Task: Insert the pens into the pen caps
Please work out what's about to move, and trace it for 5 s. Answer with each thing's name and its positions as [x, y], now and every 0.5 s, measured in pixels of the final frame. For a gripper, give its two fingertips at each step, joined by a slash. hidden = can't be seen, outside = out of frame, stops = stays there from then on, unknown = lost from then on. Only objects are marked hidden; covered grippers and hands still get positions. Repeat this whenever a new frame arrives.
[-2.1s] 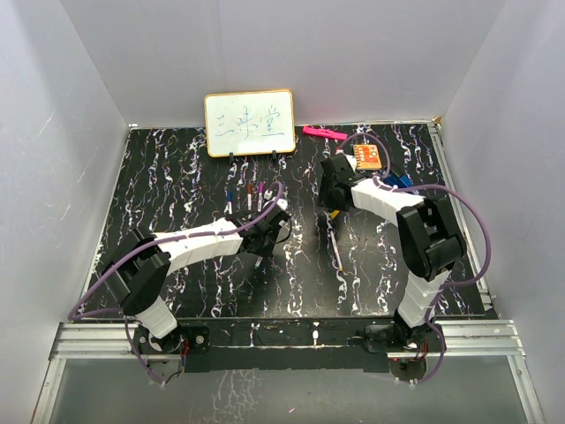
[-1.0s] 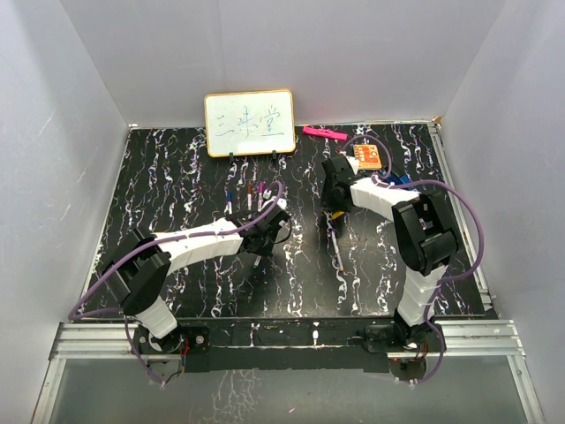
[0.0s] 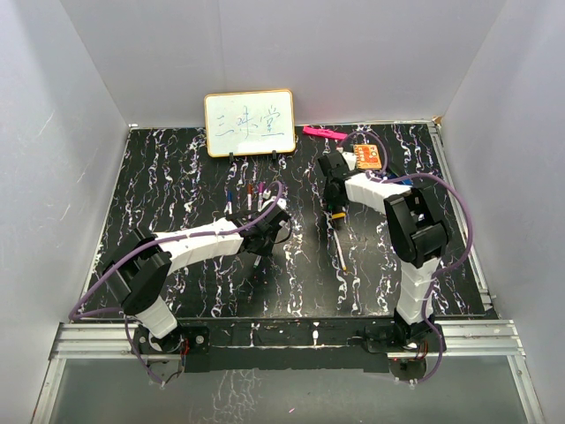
white pen with green tip: [264, 248] [264, 248] [266, 246] [275, 237] [288, 231] [300, 226] [302, 222] [301, 221] stops
green pen cap: [331, 206] [331, 205] [332, 204] hidden hidden [313, 176] [308, 179] [307, 180] [304, 183] stops
robot's left gripper: [261, 248]/[264, 249] [260, 248]/[263, 250] [262, 246]/[265, 247] [275, 238]/[278, 240] [296, 228]/[299, 229] [300, 227]/[302, 228] [302, 222]/[304, 223] [301, 222]/[303, 222] stops
robot's right gripper: [331, 203]/[336, 203] [333, 203]/[335, 203] [332, 200]/[334, 200] [332, 191]/[334, 191] [322, 190]/[324, 190] [313, 176]/[315, 176] [308, 180]/[310, 179] [307, 180]/[309, 180] [303, 183]/[305, 183] stops

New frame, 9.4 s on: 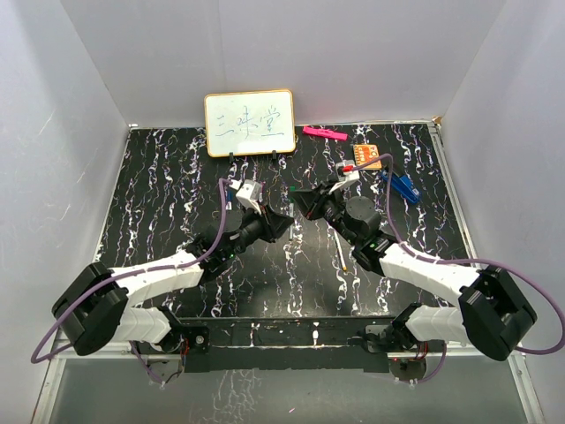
white pen with green tip: [291, 219] [288, 212] [283, 210] [274, 179] [269, 194] [282, 184] [277, 210] [274, 208] [274, 208] [274, 208] hidden
green pen cap: [291, 192] [289, 188] [283, 187] [267, 160] [263, 176] [282, 161] hidden hidden hidden hidden hidden
robot's left gripper: [290, 216]/[293, 217] [287, 210]/[290, 210] [282, 207]/[284, 208] [273, 180]/[276, 180] [268, 197]/[270, 197] [282, 188]/[285, 188] [276, 208]/[279, 208] [271, 208]/[275, 208] [268, 207]/[277, 206] [280, 206]/[286, 206] [314, 240]/[323, 244]
robot's right gripper: [292, 192]/[293, 191] [288, 189]/[291, 189] [282, 191]/[284, 191] [278, 218]/[280, 218] [287, 200]/[301, 199] [322, 193]/[355, 201] [328, 199]/[359, 208] [327, 208]/[358, 216] [326, 212]/[357, 219] [336, 213]/[354, 218] [345, 214]/[358, 218]

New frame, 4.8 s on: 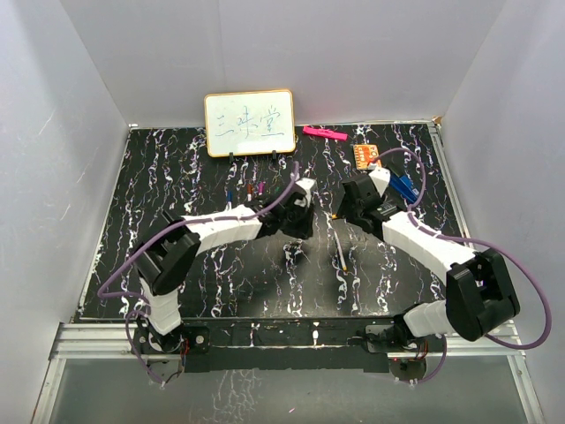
white pen with yellow tip: [340, 251] [340, 251] [340, 251] [340, 251] [331, 250] [309, 224] [298, 223] [295, 222] [292, 222] [286, 226] [281, 231]
robot's left gripper: [304, 231]/[312, 234] [310, 243]/[319, 247] [298, 244]/[309, 247] [296, 243]/[307, 246] [293, 241]/[304, 244] [294, 240]/[305, 246] [297, 233]/[309, 239] [296, 231]/[307, 235] [296, 231]/[299, 232] [286, 238]/[289, 239] [276, 246]/[280, 247]
robot's right gripper: [344, 211]/[359, 216] [345, 236]/[356, 239] [337, 240]/[350, 241] [331, 242]/[341, 242] [329, 241]/[331, 241] [308, 213]/[310, 213] [296, 213]/[298, 213] [294, 210]/[295, 210] [293, 210]/[298, 210] [318, 198]/[330, 201] [332, 209]/[343, 215]

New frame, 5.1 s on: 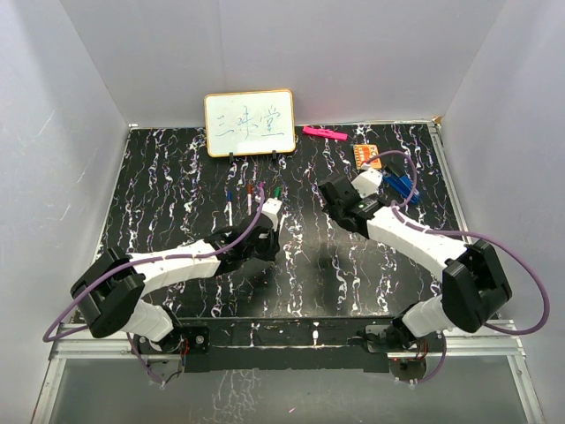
yellow pen cap: hidden [338, 216] [338, 216] [338, 216] [338, 216] [338, 215] [337, 215] [335, 215] [331, 214] [325, 214] [317, 209]
robot's right gripper: [333, 207]/[344, 213] [335, 205]/[348, 214] [327, 206]/[340, 215] [331, 207]/[343, 215] [332, 211]/[342, 218] [336, 211]/[345, 218] [337, 212]/[343, 216] [335, 214]/[340, 217] [333, 216]/[335, 217] [326, 213]/[328, 214] [320, 220]/[322, 220]

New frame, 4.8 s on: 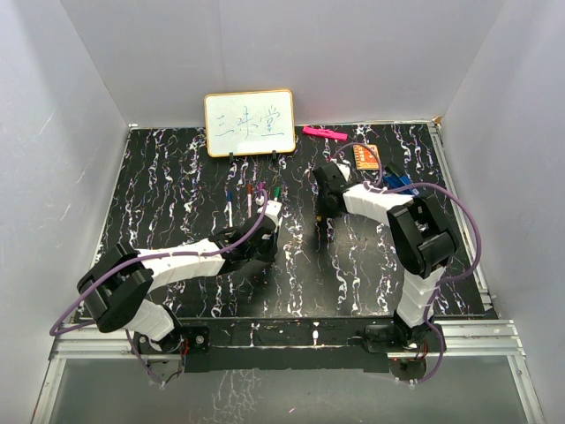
white pen with yellow tip: [277, 236] [287, 228] [294, 224] [298, 222] [300, 218] [302, 214] stops
yellow pen cap: [320, 216] [313, 195] [310, 184] [309, 180] [307, 179] [306, 180] [306, 180] [305, 181] [304, 184] [303, 187] [300, 188]
robot's left gripper: [274, 248]/[277, 249] [285, 242]/[288, 243] [299, 236]/[302, 238] [303, 234]/[305, 235] [306, 232]/[308, 233] [308, 227]/[310, 229] [308, 228]/[310, 229] [307, 227]/[309, 229] [307, 227]/[309, 229] [306, 226]/[309, 227] [304, 221]/[306, 222]
robot's right gripper: [319, 215]/[322, 215] [314, 197]/[316, 197] [310, 180]/[311, 180] [310, 178]/[311, 178] [308, 177]/[310, 177] [307, 178]/[308, 178] [307, 179]/[308, 178] [308, 178]/[309, 177] [307, 179]/[308, 179] [306, 183]/[307, 183] [300, 189]/[301, 189]

